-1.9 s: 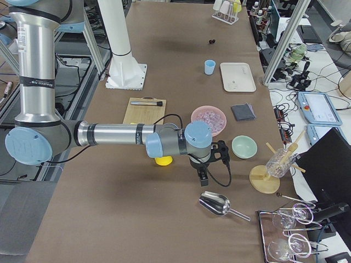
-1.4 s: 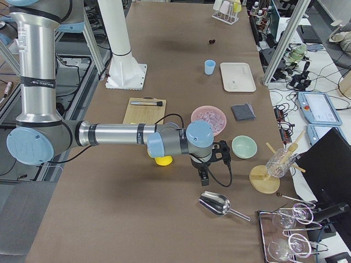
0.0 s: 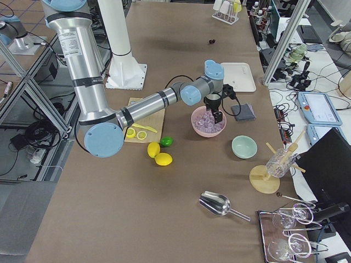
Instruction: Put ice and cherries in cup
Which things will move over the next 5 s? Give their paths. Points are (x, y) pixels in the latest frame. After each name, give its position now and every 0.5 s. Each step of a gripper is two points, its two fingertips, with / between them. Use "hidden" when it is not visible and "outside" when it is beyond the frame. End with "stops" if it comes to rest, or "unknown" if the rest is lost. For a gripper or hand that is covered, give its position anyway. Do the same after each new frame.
clear ice cube: (207, 122) (207, 122) (207, 122) (207, 122) (207, 122) (207, 122) (207, 122) (207, 123) (208, 123) (208, 121) (208, 97)
robot's right gripper: (208, 112)/(216, 123) (204, 112)/(211, 122) (202, 115)/(208, 123) (202, 118)/(206, 123) (202, 119)/(206, 124) (202, 120)/(204, 123) (202, 120)/(204, 123) (202, 121)/(205, 125) (202, 122)/(205, 127) (204, 121)/(206, 124) (210, 100)/(212, 104)

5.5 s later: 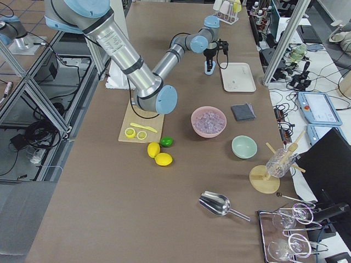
clear ice cube: (209, 71) (209, 66) (209, 61) hidden hidden hidden hidden hidden hidden hidden hidden
robot's right gripper: (208, 69)/(209, 72) (210, 55)/(210, 58) (211, 56)/(211, 58) (210, 55)/(210, 60) (205, 60)/(206, 69) (207, 89)/(211, 100) (205, 115)/(211, 125) (204, 122)/(209, 130) (203, 124)/(208, 130) stops

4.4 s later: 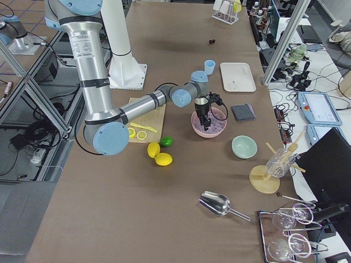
clear ice cube: (206, 129) (206, 129) (206, 125) (208, 116) (208, 98) (210, 79) (211, 61) hidden hidden hidden hidden
robot's right gripper: (203, 125)/(206, 130) (203, 126)/(206, 130) (203, 127)/(206, 129) (205, 121)/(207, 123) (208, 85)/(208, 88) (206, 53)/(206, 56) (212, 55)/(212, 58) (212, 55)/(212, 58) (210, 54)/(210, 61) (209, 74)/(212, 84) (209, 104)/(215, 113)

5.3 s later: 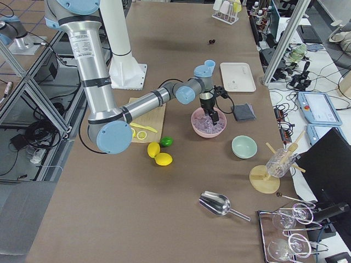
clear ice cube: (211, 130) (211, 130) (211, 130) (211, 130) (210, 130) (210, 130) (210, 124) (211, 115) (205, 77) (207, 71) (209, 65)
robot's right gripper: (207, 116)/(215, 125) (207, 122)/(216, 129) (207, 123)/(214, 129) (207, 127)/(211, 130) (206, 128)/(210, 131) (206, 129)/(209, 131) (207, 127)/(209, 129) (208, 107)/(210, 109) (204, 74)/(205, 76) (205, 62)/(205, 64) (208, 59)/(209, 62)

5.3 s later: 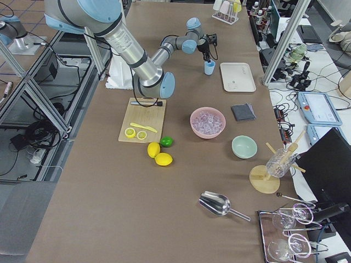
robot's left gripper: outside outside outside (220, 9)/(218, 13) (220, 17)/(219, 21) (219, 25)/(218, 30) (214, 30)/(213, 36) (212, 35)/(211, 40) (212, 35)/(212, 40) (213, 35)/(213, 41) (211, 39)/(211, 44)
robot's right gripper: (210, 59)/(210, 62) (210, 53)/(210, 62) (219, 64)/(220, 75) (235, 93)/(239, 105) (225, 116)/(232, 130) (195, 140)/(201, 157) (181, 155)/(184, 173) (176, 165)/(180, 183) (180, 171)/(183, 189) stops

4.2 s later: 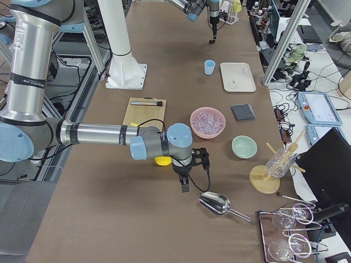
pair of dark cherries: (212, 42) (212, 42) (212, 42) (214, 42) (216, 42) (221, 42) (219, 48) (215, 56) (211, 60) hidden hidden
robot's left gripper: (213, 35)/(213, 40) (213, 36)/(213, 41) (211, 40)/(210, 45) (210, 43)/(210, 45) (212, 42)/(212, 43) (218, 41)/(218, 42) (219, 47)/(220, 49) (212, 55)/(213, 57) (206, 59)/(207, 61) (205, 57)/(207, 61) (207, 43)/(210, 49)

